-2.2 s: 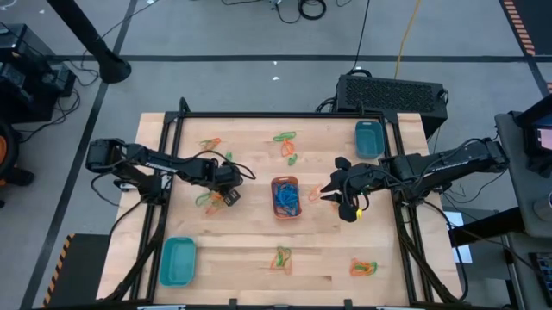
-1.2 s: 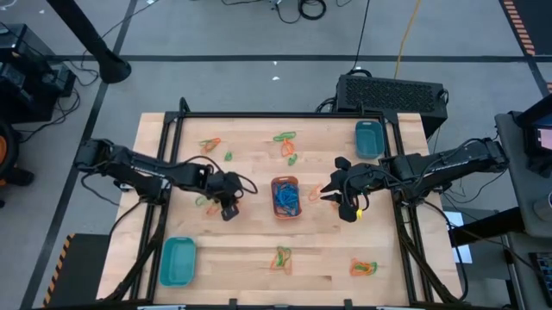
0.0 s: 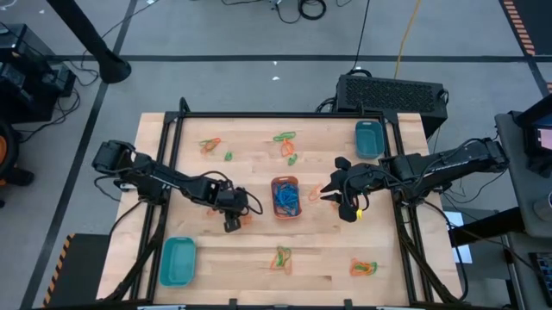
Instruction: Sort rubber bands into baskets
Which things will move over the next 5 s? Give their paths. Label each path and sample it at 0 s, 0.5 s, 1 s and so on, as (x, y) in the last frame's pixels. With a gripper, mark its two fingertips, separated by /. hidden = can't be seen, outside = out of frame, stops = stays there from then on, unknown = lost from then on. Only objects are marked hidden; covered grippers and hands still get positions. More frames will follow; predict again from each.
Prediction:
orange rubber band: hidden hidden (228, 224) hidden hidden hidden hidden (179, 255) stops
robot's left gripper: (240, 207)/(241, 213) (241, 214)/(241, 214) (235, 214)/(235, 214) (188, 251)/(188, 251) (177, 255)/(177, 255) (173, 247)/(176, 251) (188, 249)/(190, 254) (218, 200)/(220, 206) (216, 196)/(218, 201) (209, 210)/(211, 215) (208, 210)/(209, 216)

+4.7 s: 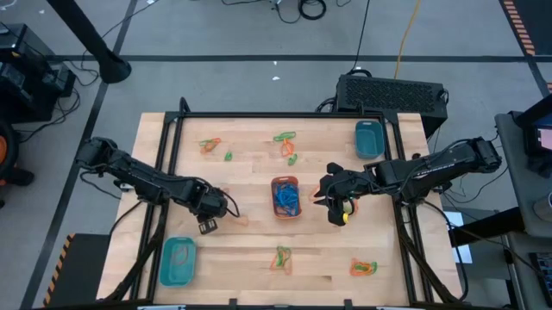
robot's left gripper: (207, 210)/(209, 215) (208, 210)/(210, 215) (209, 213)/(210, 214) (213, 212)/(213, 212) (199, 233)/(199, 233) (170, 257)/(170, 257) (169, 253)/(169, 255) (170, 252)/(171, 254) (172, 256)/(175, 262) (234, 233)/(233, 241) (265, 225)/(263, 233)
robot's right gripper: (314, 202)/(314, 197) (313, 202)/(313, 197) (304, 206)/(304, 201) (304, 205)/(303, 199) (304, 205)/(303, 199) (304, 205)/(303, 199) (304, 205)/(303, 199) (304, 205)/(303, 199) (310, 231)/(309, 226) (352, 239)/(354, 235) (357, 259)/(359, 255)

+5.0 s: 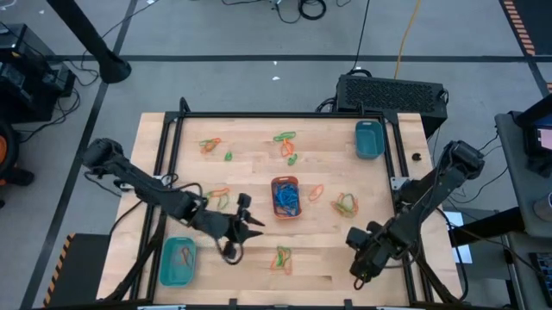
orange rubber band: hidden hidden hidden (319, 226) (307, 224) (307, 224) (307, 223) (306, 222) (302, 222) (261, 226) hidden
robot's left gripper: (265, 225)/(263, 233) (280, 225)/(277, 232) (272, 214)/(271, 221) (284, 224)/(282, 231) (301, 225)/(301, 232) (303, 222)/(303, 230) (303, 227)/(302, 234) (305, 224)/(305, 230) (305, 228)/(305, 228) (264, 229)/(264, 229) (191, 251)/(191, 251)
robot's right gripper: (357, 259)/(359, 255) (354, 263)/(356, 258) (347, 254)/(347, 254) (316, 220)/(316, 220) (305, 218)/(305, 218) (305, 218)/(305, 218) (304, 216)/(304, 216) (304, 216)/(304, 216) (304, 218)/(305, 216) (304, 238)/(305, 228) (304, 238)/(305, 228)

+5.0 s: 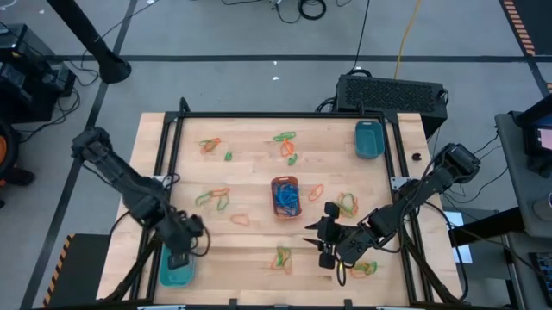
orange rubber band: (339, 208) (339, 208) (339, 208) hidden hidden hidden (339, 208) (339, 208) hidden hidden (321, 215)
robot's left gripper: (191, 251)/(191, 251) (181, 257)/(181, 258) (179, 259)/(179, 260) (172, 260)/(173, 267) (201, 246)/(199, 253) (251, 217)/(249, 225) (254, 209)/(252, 217) (253, 211)/(251, 218) (254, 213)/(252, 220) (261, 215)/(259, 222) (286, 218)/(285, 225)
robot's right gripper: (304, 238)/(305, 228) (304, 238)/(305, 228) (305, 237)/(306, 227) (313, 232)/(314, 223) (344, 211)/(348, 203) (357, 198)/(364, 193) (355, 204)/(361, 199) (353, 200)/(359, 195) (355, 201)/(360, 196) (354, 198)/(355, 198) (315, 208)/(316, 208)

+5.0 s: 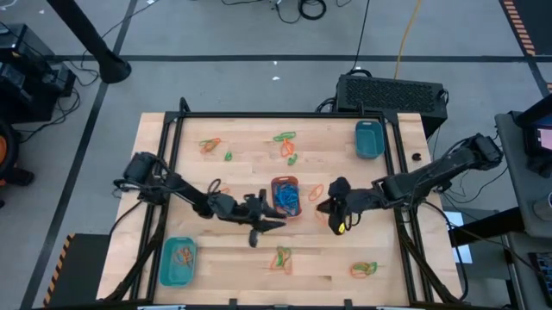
orange rubber band: (321, 215) (315, 214) (309, 213) (307, 213) (294, 221) (278, 231) hidden hidden hidden (184, 256) (184, 256)
robot's left gripper: (286, 218)/(285, 225) (304, 215)/(304, 221) (305, 211)/(305, 217) (305, 211)/(306, 212) (304, 218)/(304, 218) (244, 246)/(244, 246) (185, 257)/(185, 257) (181, 253)/(181, 257) (177, 254)/(178, 261) (212, 199)/(214, 207) (204, 155)/(209, 160)
robot's right gripper: (315, 208)/(316, 208) (304, 210)/(304, 210) (302, 208)/(302, 208) (302, 208)/(302, 208) (305, 211)/(306, 205) (309, 226)/(309, 218) (309, 226)/(309, 218) (310, 226)/(310, 218) (319, 229)/(319, 221) (316, 223)/(317, 215) (316, 223)/(316, 215)

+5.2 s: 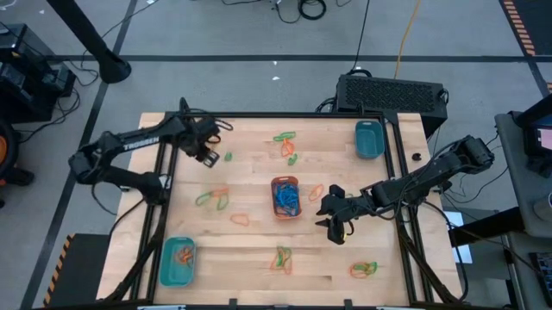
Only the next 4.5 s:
orange rubber band: (209, 147) hidden hidden hidden hidden hidden hidden hidden hidden (189, 257)
robot's left gripper: (197, 152)/(202, 156) (200, 151)/(205, 155) (203, 149)/(207, 153) (204, 150)/(206, 152) (199, 153)/(199, 153) (193, 160)/(193, 160) (182, 193)/(182, 193) (181, 236)/(181, 236) (175, 251)/(176, 252) (176, 249)/(177, 251)

